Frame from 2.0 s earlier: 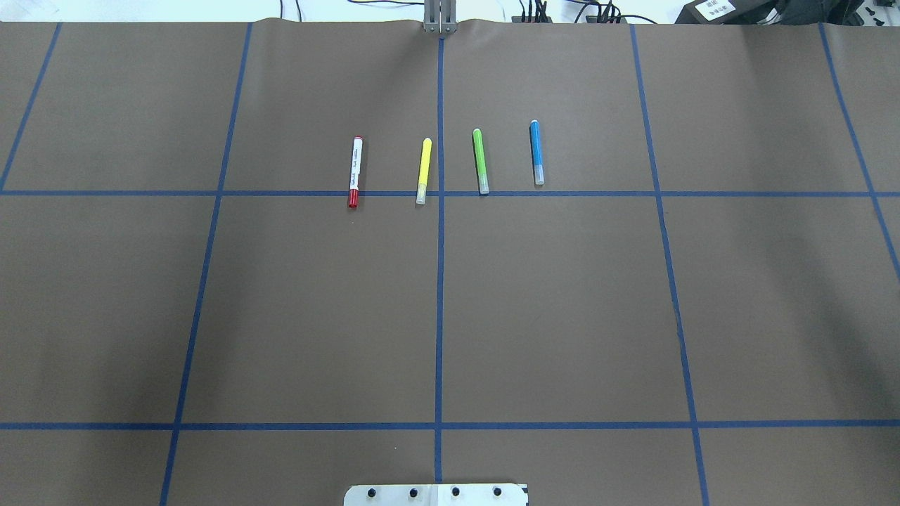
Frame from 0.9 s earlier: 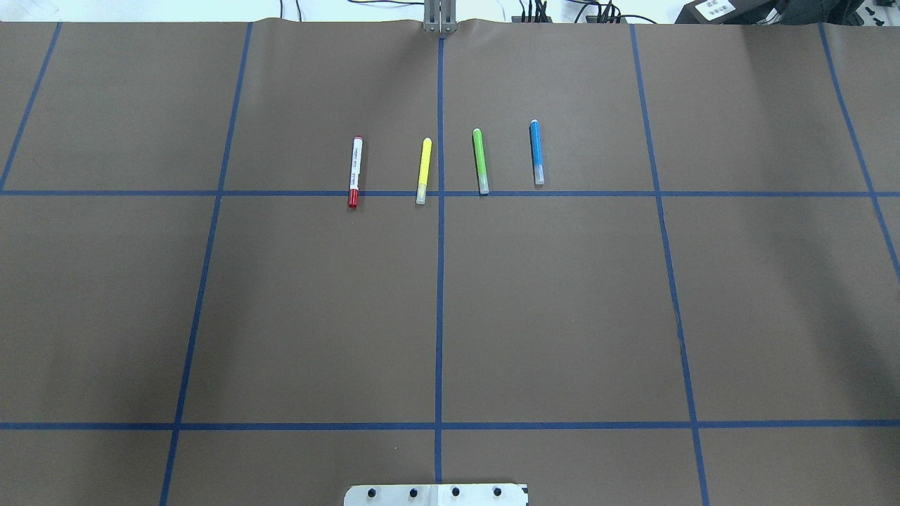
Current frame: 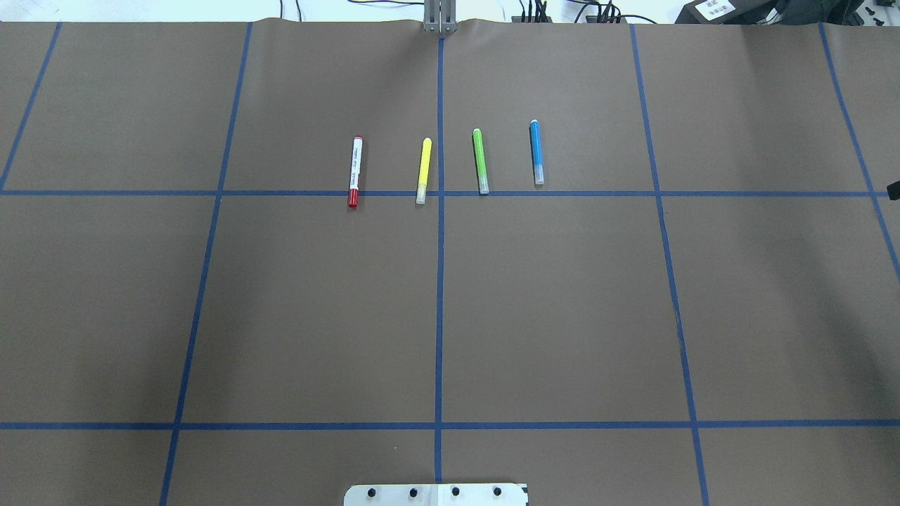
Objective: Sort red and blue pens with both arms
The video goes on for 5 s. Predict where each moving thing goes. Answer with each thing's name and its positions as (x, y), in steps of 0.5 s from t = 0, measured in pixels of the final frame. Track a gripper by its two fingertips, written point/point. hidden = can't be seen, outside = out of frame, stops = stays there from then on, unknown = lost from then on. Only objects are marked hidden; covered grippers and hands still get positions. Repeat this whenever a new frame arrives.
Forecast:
robot's left gripper: outside outside outside outside/(43, 166) (148, 163)/(203, 165) (278, 161)/(329, 166) (329, 152)/(377, 157) (333, 150)/(374, 156) (337, 155)/(374, 161) (346, 159)/(366, 162) (351, 159)/(360, 160)
robot's right gripper: (893, 194)/outside (891, 197)/outside (884, 201)/outside (875, 202)/outside stops

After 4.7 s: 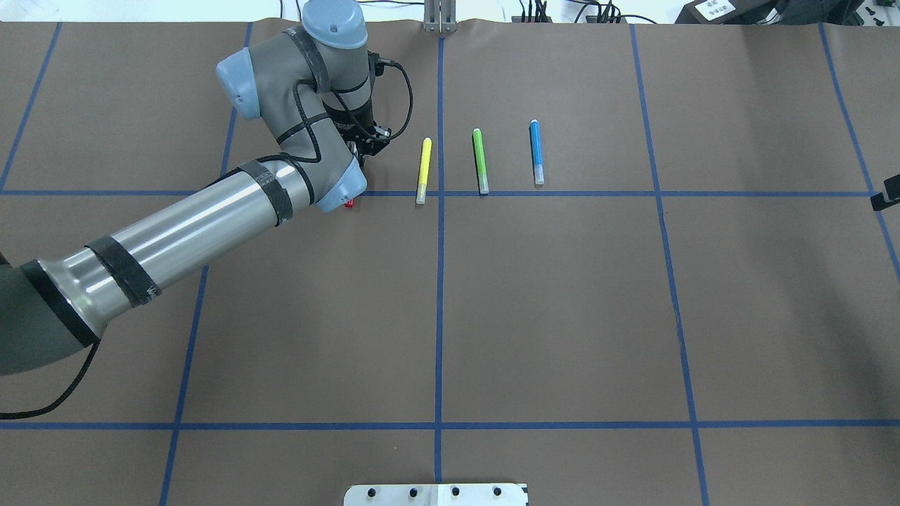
white marker with red cap: (353, 173) (354, 166) (295, 181) (230, 197) (197, 205) hidden hidden hidden hidden hidden hidden
robot's left gripper: (352, 160)/(360, 161) (354, 156)/(362, 157) (353, 153)/(361, 153) (272, 174)/(281, 173) (112, 205)/(122, 204) outside outside outside outside outside outside

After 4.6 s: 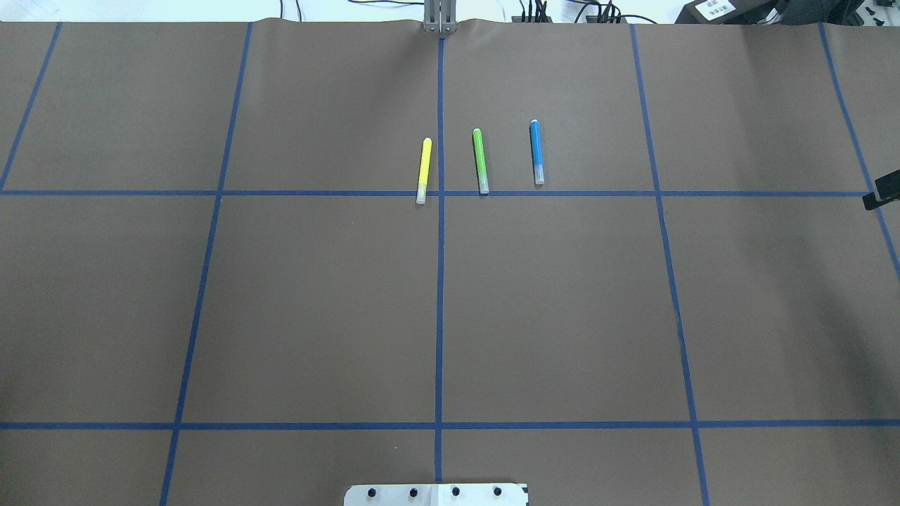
robot's right gripper: (868, 205)/outside (868, 204)/outside (868, 204)/outside (868, 204)/outside (868, 204)/outside (867, 204)/outside (832, 190)/(887, 194) (712, 168)/(766, 173) (590, 165)/(641, 165) (544, 145)/(591, 146) (530, 133)/(571, 139)

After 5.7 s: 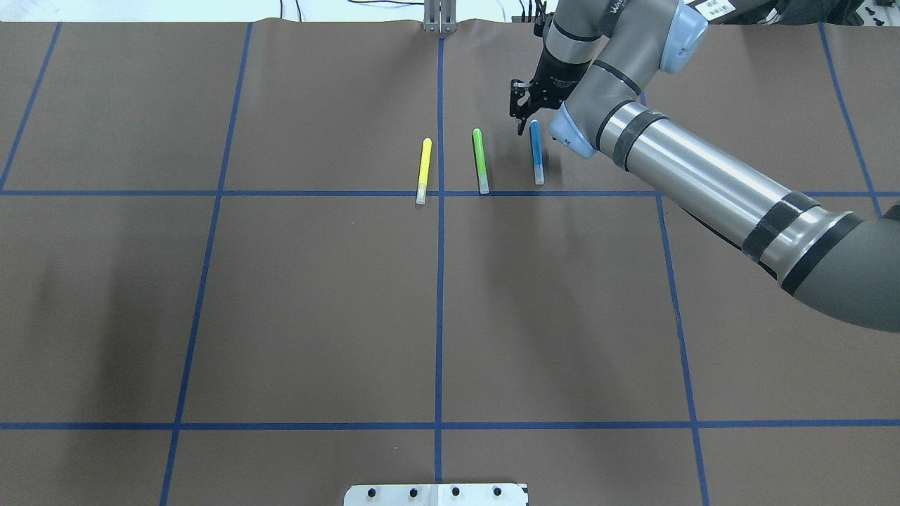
blue pen: (537, 153) (537, 153) (537, 153) (537, 153) (541, 146) (568, 128) (652, 124) (752, 144) hidden hidden hidden
robot's left gripper: outside outside outside outside outside outside outside/(12, 128) outside/(18, 133) outside/(22, 135) (4, 148)/(42, 138) (12, 148)/(50, 139)
robot's right gripper: (520, 131)/(553, 136) (518, 143)/(548, 146) (521, 150)/(545, 152) (526, 153)/(544, 154) (533, 150)/(541, 151) (557, 131)/(566, 132) (638, 125)/(647, 126) (742, 141)/(751, 143) (856, 173)/(866, 174) outside outside

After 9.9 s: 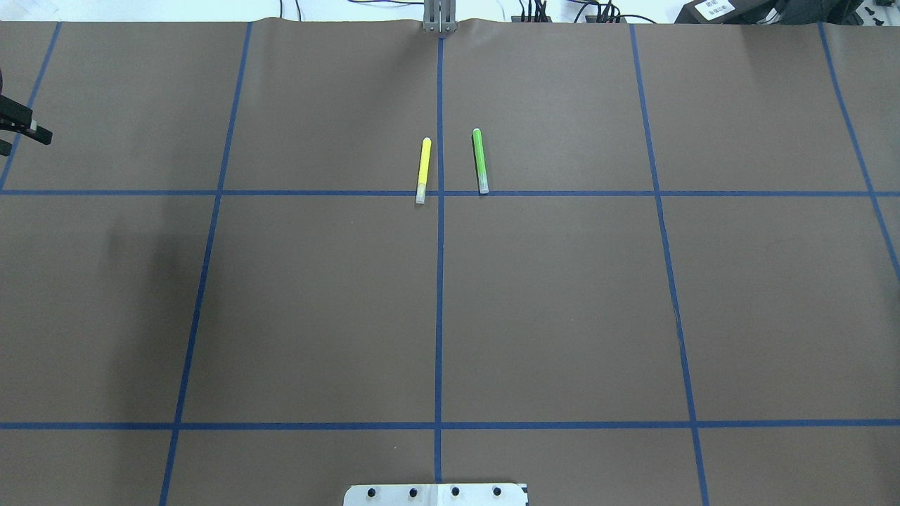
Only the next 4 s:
robot's left gripper: (10, 150)/(48, 140) (3, 149)/(41, 140) outside/(31, 152) outside/(7, 163) outside outside stops
robot's right gripper: outside outside (878, 176)/outside (865, 189)/outside (878, 191)/outside (885, 185)/outside stops

